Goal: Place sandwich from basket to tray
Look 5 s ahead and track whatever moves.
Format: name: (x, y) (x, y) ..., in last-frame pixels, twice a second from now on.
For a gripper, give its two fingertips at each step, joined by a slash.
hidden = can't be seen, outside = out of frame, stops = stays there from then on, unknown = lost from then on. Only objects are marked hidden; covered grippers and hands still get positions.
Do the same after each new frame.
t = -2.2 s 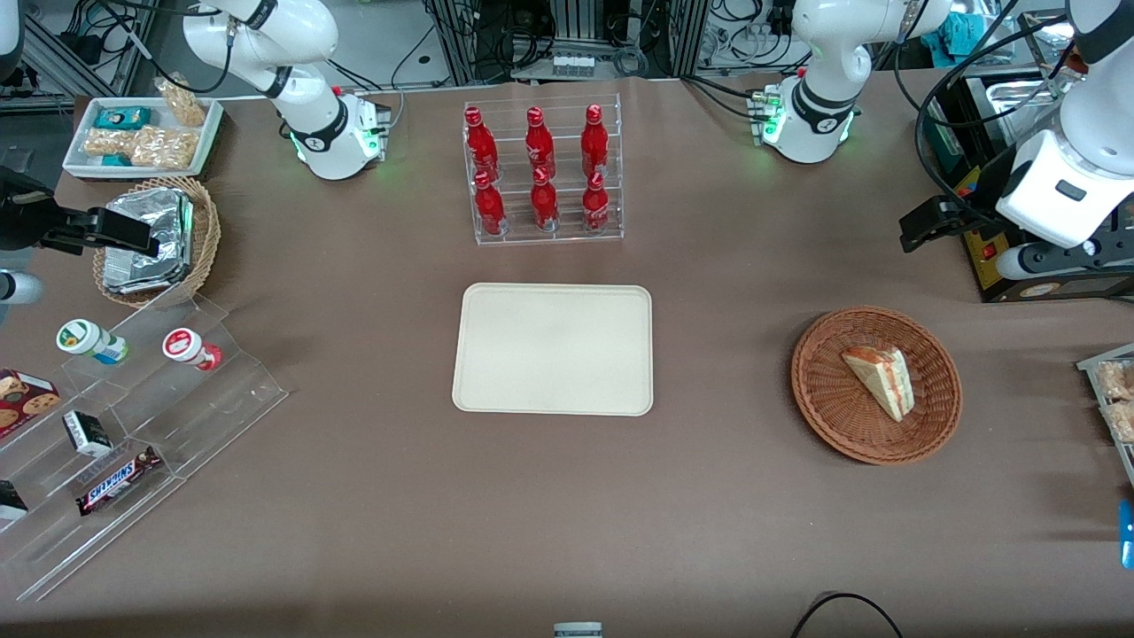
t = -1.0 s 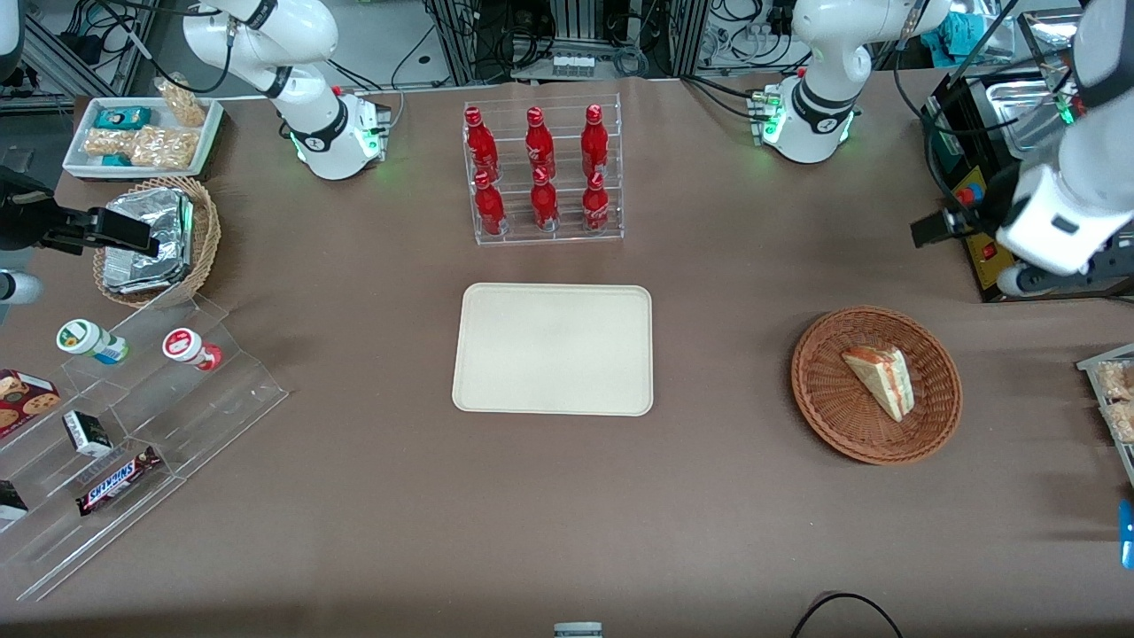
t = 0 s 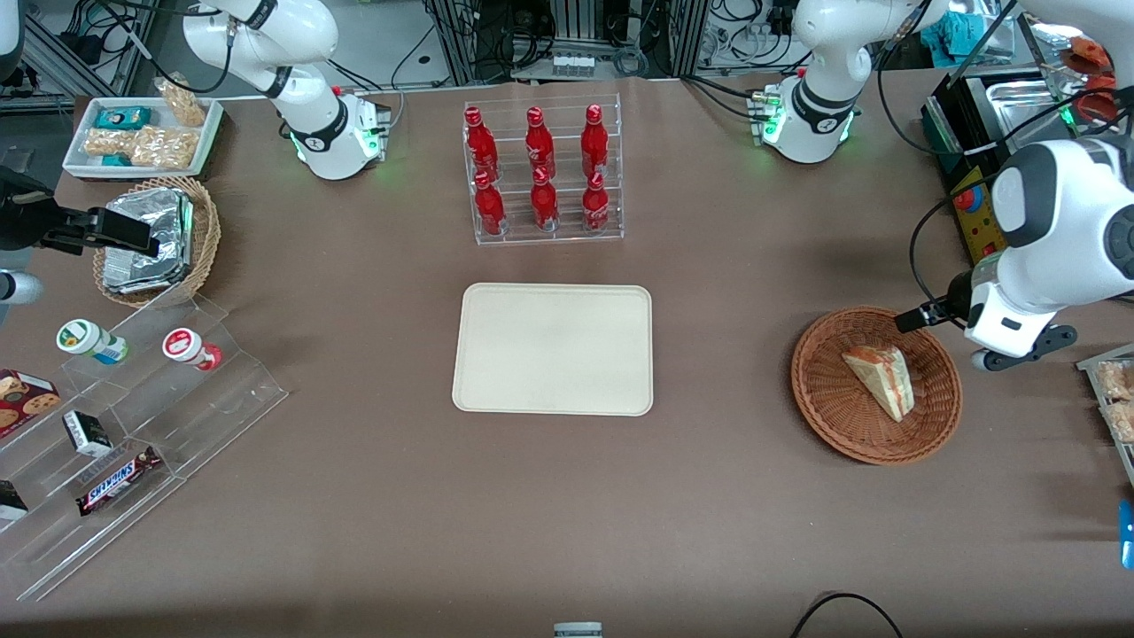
triangular sandwich: (882, 379) (882, 379) (882, 379) (882, 379) (882, 379) (882, 379) (885, 382) (866, 361) (817, 339) (693, 332) (577, 326)
gripper: (901, 325)/(951, 306) (892, 344)/(936, 320) (873, 370)/(911, 344) (860, 372)/(898, 348) (860, 375)/(897, 350) (866, 376)/(898, 354) (873, 371)/(887, 361) (887, 357)/(895, 352) (814, 311)/(824, 308) (651, 283)/(661, 282) (575, 301)/(584, 300)

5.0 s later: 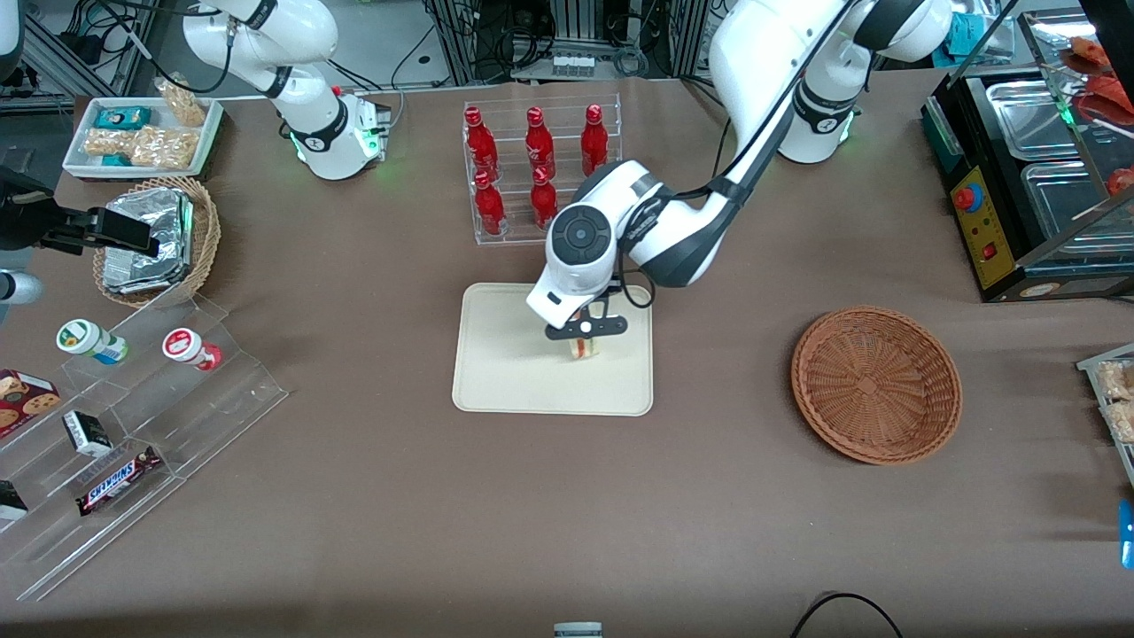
triangular sandwich: (579, 326) (555, 326) stops
gripper: (578, 299)/(587, 298) (548, 303)/(558, 302) (542, 308)/(571, 301) (532, 314)/(577, 304) (578, 310)/(627, 296) (722, 269)/(781, 256) (859, 217)/(927, 200) (935, 157)/(1008, 142) (930, 150)/(1003, 137) (919, 153)/(991, 144) (916, 166)/(988, 157)

